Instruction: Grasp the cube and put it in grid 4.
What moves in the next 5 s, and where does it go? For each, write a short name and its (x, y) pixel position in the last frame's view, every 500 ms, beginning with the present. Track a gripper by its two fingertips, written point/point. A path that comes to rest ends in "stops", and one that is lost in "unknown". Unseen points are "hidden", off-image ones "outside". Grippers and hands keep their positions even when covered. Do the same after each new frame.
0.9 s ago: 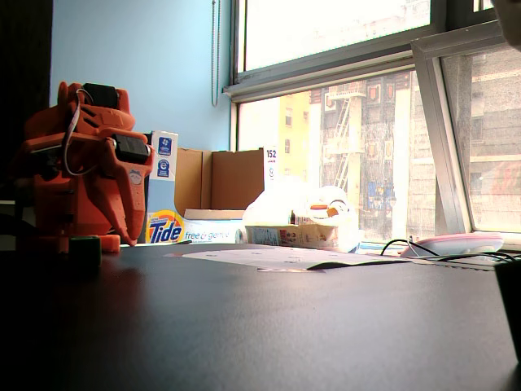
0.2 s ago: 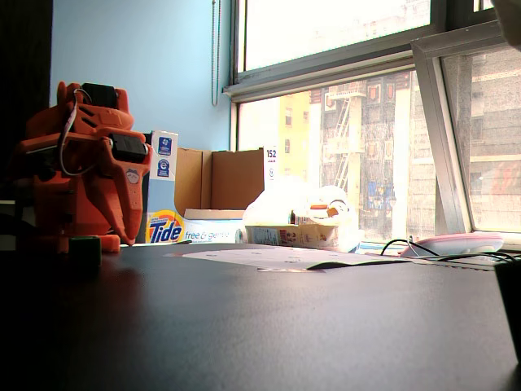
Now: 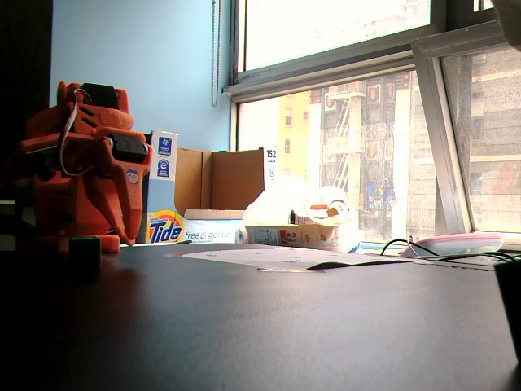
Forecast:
green cube: (85, 252) (85, 252) (85, 252) (85, 252) (85, 252) (85, 252) (85, 252) (85, 252) (85, 252) (128, 166) (250, 138)
orange robot gripper: (129, 245)/(133, 242) (129, 245)/(133, 242) (125, 253)/(130, 244) (118, 238)/(133, 218) (108, 232)/(128, 212) (96, 236)/(110, 229) (87, 240)/(94, 235) (80, 244)/(81, 242) (83, 252)/(84, 253) (121, 167)/(132, 166) (238, 144)/(262, 137)

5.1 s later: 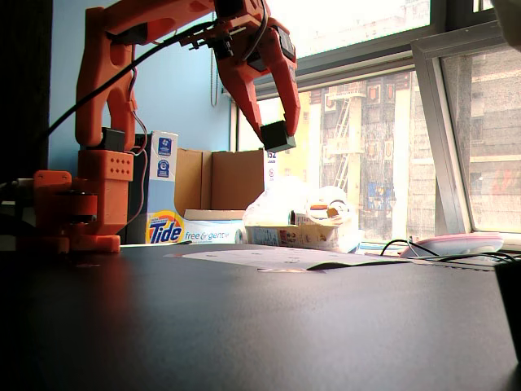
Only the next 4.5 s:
green cube: (278, 137) (307, 187) (319, 230) (322, 241) (322, 245) stops
orange robot gripper: (265, 143)/(291, 136) (294, 192)/(319, 189) (307, 232)/(332, 232) (309, 239)/(338, 240) (300, 194)/(345, 188) (233, 111)/(263, 92) (154, 158)/(157, 151) (154, 209)/(157, 203) (155, 229)/(157, 223) (155, 229)/(157, 224)

